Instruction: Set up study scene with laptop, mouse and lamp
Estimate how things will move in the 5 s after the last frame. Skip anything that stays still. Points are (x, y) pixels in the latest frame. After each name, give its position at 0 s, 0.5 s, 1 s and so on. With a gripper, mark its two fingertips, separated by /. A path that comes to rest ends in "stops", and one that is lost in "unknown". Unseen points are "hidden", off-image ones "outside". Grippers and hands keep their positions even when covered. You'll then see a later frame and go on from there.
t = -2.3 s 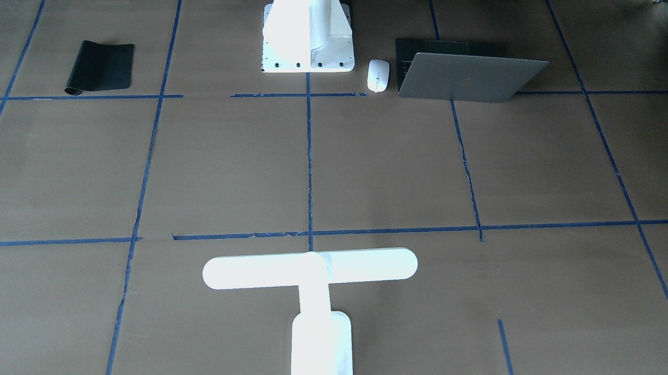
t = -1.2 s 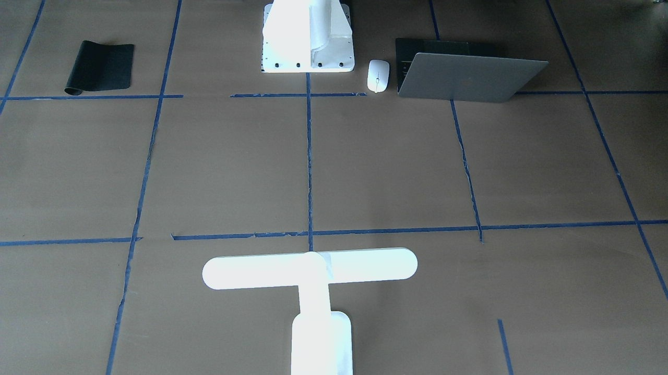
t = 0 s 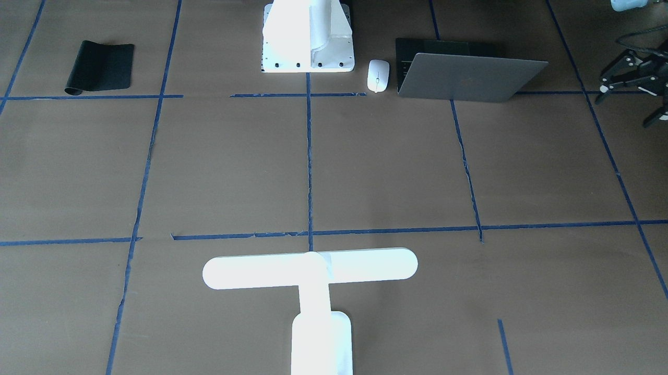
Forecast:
gray laptop: (464, 71) (464, 71) (464, 71) (464, 71) (464, 71) (464, 72) (471, 80) (481, 91) (472, 117) (449, 147) (419, 175)
robot's left gripper: (642, 124)/(598, 103) (572, 93)/(539, 64) (526, 76)/(510, 42) (501, 76)/(491, 42) (488, 85)/(481, 54) (482, 84)/(478, 62) (481, 73)/(481, 71) (501, 80)/(500, 78) (494, 106)/(493, 104) (476, 134)/(476, 132) (439, 165)/(439, 163)

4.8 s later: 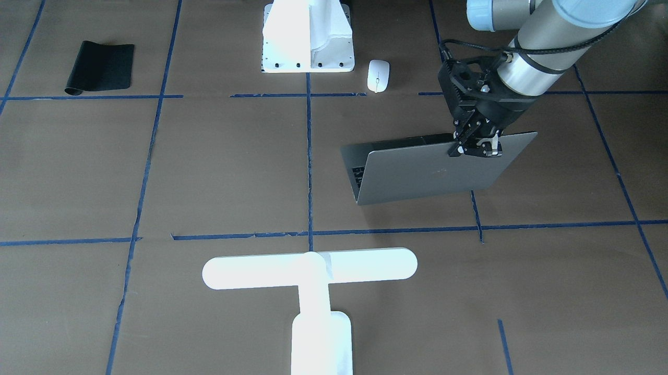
gray laptop: (430, 168) (398, 191) (366, 214) (334, 237) stops
robot's left gripper: (454, 154)/(453, 152) (405, 192)/(404, 189) (362, 235)/(361, 232) (348, 252)/(347, 247) (363, 249)/(360, 232) (400, 232)/(394, 209) (470, 211)/(456, 182) (545, 200)/(520, 165) (629, 181)/(590, 152) outside/(630, 131) outside/(652, 116)

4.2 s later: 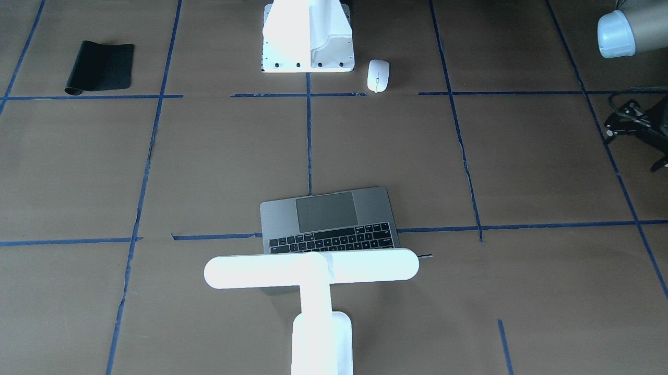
black mouse pad: (101, 67) (101, 67) (101, 67) (101, 67) (101, 67) (101, 67) (101, 67) (103, 66) (106, 66) (110, 68) (119, 98)
robot's left gripper: (650, 169)/(607, 144) outside/(642, 125) outside/(651, 112) outside/(650, 109) outside/(650, 108) outside/(649, 106) outside/(649, 106) outside/(649, 105) outside/(648, 101) stops
robot's right gripper: outside outside outside (19, 94)/outside (38, 74)/(8, 82) (49, 69)/(18, 75) (78, 75)/(48, 78) (89, 73)/(64, 75) (83, 74)/(79, 75) (87, 73)/(86, 73) (95, 98)/(95, 98)

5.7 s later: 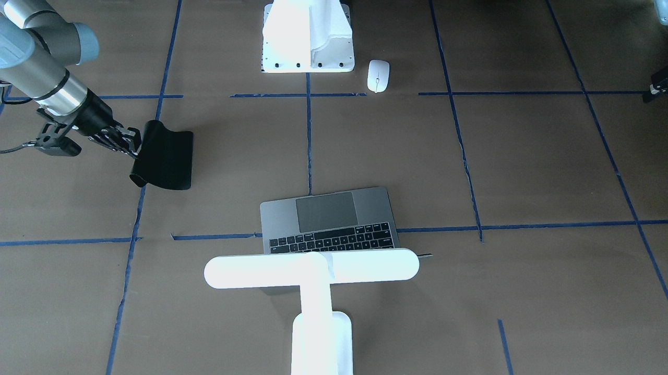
black mouse pad: (164, 157) (198, 197) (233, 236) (228, 241) stops
robot's left gripper: outside/(645, 100) outside/(644, 100) outside/(644, 101) outside/(645, 101) outside/(636, 104) (645, 113)/(603, 96) (584, 117)/(543, 100) (501, 101)/(462, 91) (448, 83)/(413, 76) (419, 66)/(386, 60) (403, 64)/(372, 58)
robot's right gripper: (142, 159)/(142, 159) (192, 213)/(192, 213) (209, 246)/(208, 246) (204, 248)/(178, 245) (133, 227)/(95, 230) (34, 196)/outside outside outside stops

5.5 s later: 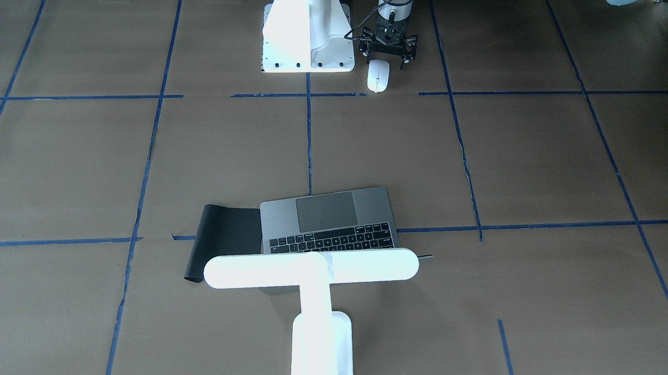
white computer mouse: (378, 75) (378, 75) (377, 75) (376, 74) (368, 79) (350, 95) (313, 135) (276, 174) (244, 208) (233, 213) (221, 218)
robot's left gripper: (398, 70)/(368, 65) (392, 78)/(363, 72) (386, 78)/(365, 74) (384, 77)/(365, 73) (381, 80)/(360, 76) (364, 92)/(342, 88) (331, 124)/(307, 121) (290, 172)/(264, 170) (257, 206)/(232, 206) (235, 217)/(208, 219) (225, 207)/(184, 211)

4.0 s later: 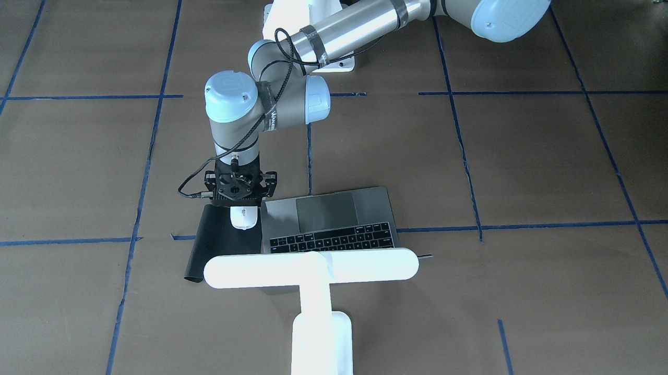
white computer mouse: (244, 208) (233, 213) (221, 218) stops
robot's left gripper: (257, 206)/(232, 206) (235, 217)/(208, 219) (225, 207)/(184, 211) (218, 197)/(176, 199) (233, 180)/(192, 180) (298, 150)/(258, 145) (377, 128)/(338, 116) (472, 123)/(433, 107) (579, 125)/(538, 107) outside/(635, 107) outside

